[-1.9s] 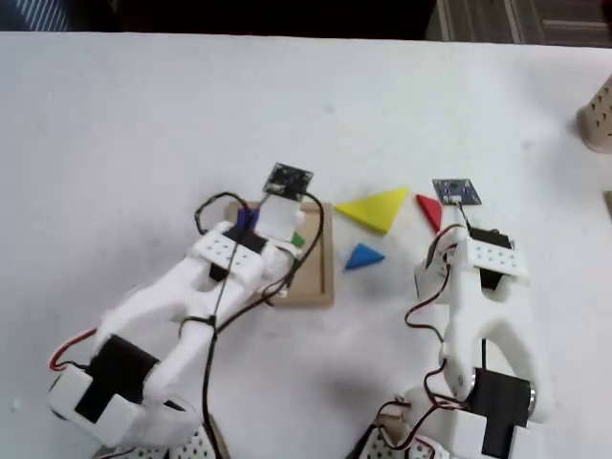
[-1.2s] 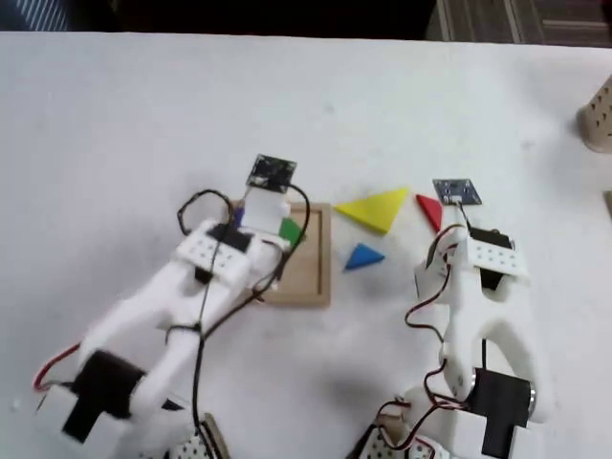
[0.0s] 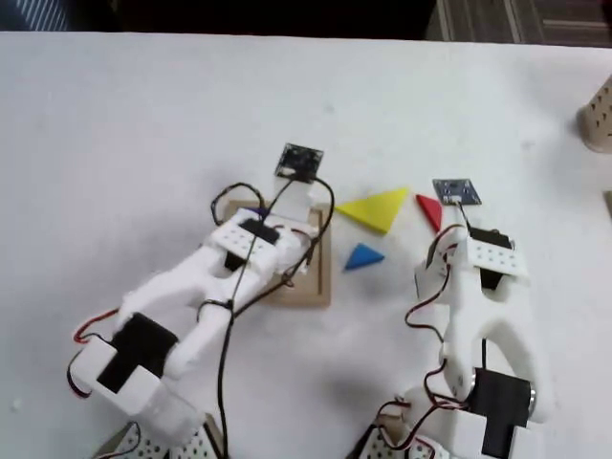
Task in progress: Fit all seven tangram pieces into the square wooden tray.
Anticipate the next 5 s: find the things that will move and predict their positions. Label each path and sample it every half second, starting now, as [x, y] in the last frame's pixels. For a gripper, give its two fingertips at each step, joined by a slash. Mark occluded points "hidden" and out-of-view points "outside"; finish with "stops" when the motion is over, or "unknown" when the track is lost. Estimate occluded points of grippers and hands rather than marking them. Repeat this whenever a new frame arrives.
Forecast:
left gripper: [282, 226]/[295, 230] [273, 222]/[285, 226] [248, 217]/[260, 220] [213, 213]/[226, 214] [178, 209]/[191, 207] [164, 208]/[177, 205] stops
right gripper: [444, 272]/[455, 272] [444, 272]/[455, 272] [427, 268]/[438, 264] [399, 261]/[409, 252] [372, 255]/[381, 240] [360, 254]/[367, 235] [358, 257]/[363, 235] [361, 252]/[365, 232] [370, 242]/[380, 230] [374, 246]/[389, 237] [374, 256]/[391, 248]

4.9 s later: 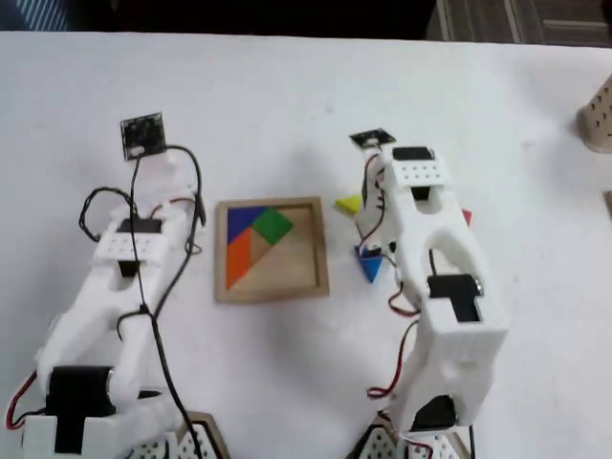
small blue triangle: [369, 262] [365, 267] [361, 273] [361, 273] [361, 273] [361, 273] hidden hidden hidden hidden hidden
right gripper: [373, 254]/[390, 247] [377, 260]/[393, 253] [382, 266]/[396, 259] [410, 265]/[422, 262] [417, 267]/[431, 264] [397, 267]/[419, 262] [371, 261]/[397, 253] [352, 261]/[385, 251] [348, 269]/[385, 258] [349, 271]/[386, 260] [354, 270]/[389, 261]

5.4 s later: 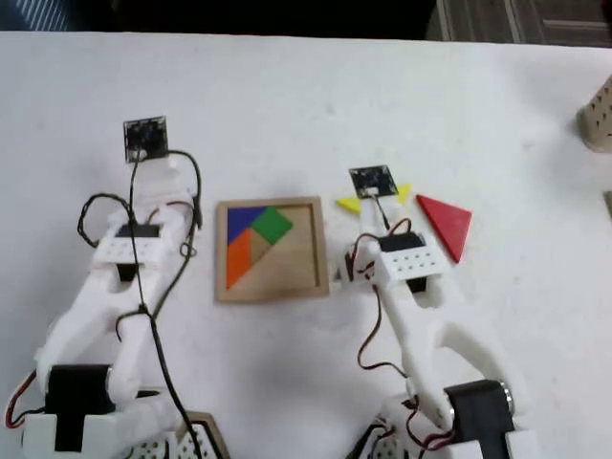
small blue triangle: hidden hidden hidden hidden hidden hidden hidden [347, 249] [348, 257] [348, 262] hidden
left gripper: [163, 210]/[176, 208] [163, 210]/[176, 208] [159, 210]/[172, 208] [156, 210]/[169, 208] [153, 211]/[166, 208] stops
right gripper: [359, 269]/[391, 261] [352, 271]/[385, 261] [345, 269]/[374, 259] [342, 269]/[368, 258] [345, 268]/[369, 259] [346, 268]/[369, 259] [342, 251]/[365, 242] [358, 231]/[385, 226] [361, 240]/[388, 232] [354, 251]/[379, 238] [338, 266]/[360, 245]

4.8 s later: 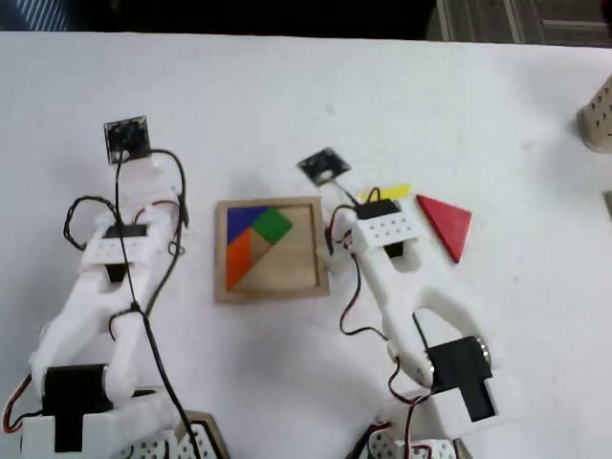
right gripper: [340, 259]/[363, 241] [335, 275]/[354, 251] [337, 273]/[351, 251] [337, 263]/[351, 242] [337, 253]/[351, 233] [321, 235]/[335, 215] [297, 220]/[307, 199] [295, 220]/[302, 197] [295, 208]/[302, 185] [309, 204]/[322, 191] [309, 209]/[322, 198]

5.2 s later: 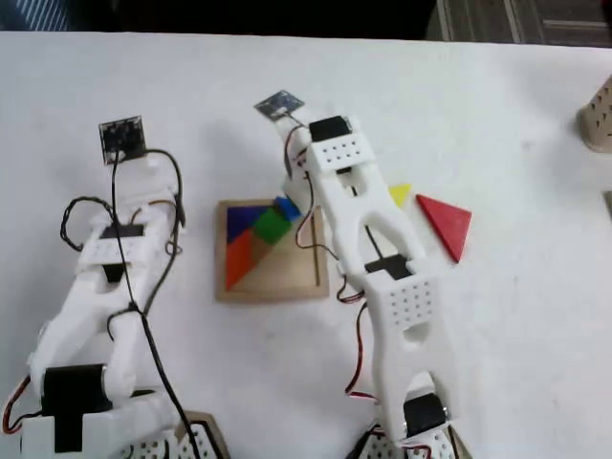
right gripper: [308, 208]/[320, 198] [309, 214]/[322, 203] [297, 232]/[309, 222] [286, 236]/[298, 225] [284, 232]/[295, 221] [285, 227]/[296, 216] [281, 226]/[292, 216] [273, 231]/[284, 221] [284, 229]/[298, 222] [325, 216]/[344, 216] [366, 204]/[391, 210]

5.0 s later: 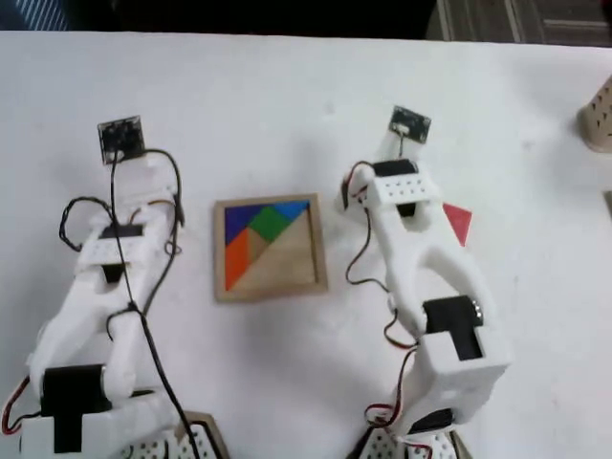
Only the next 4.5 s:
large yellow triangle: hidden [378, 205] [376, 205] [354, 220] [340, 225] [339, 227] [342, 229] [344, 230] [355, 229] [359, 229]
right gripper: [366, 204]/[391, 210] [363, 193]/[402, 206] [357, 190]/[398, 208] [337, 206]/[378, 213] [321, 213]/[361, 207] [315, 224]/[358, 217] [316, 228]/[359, 223] [317, 229]/[360, 226] [332, 231]/[369, 229] [337, 230]/[373, 228]

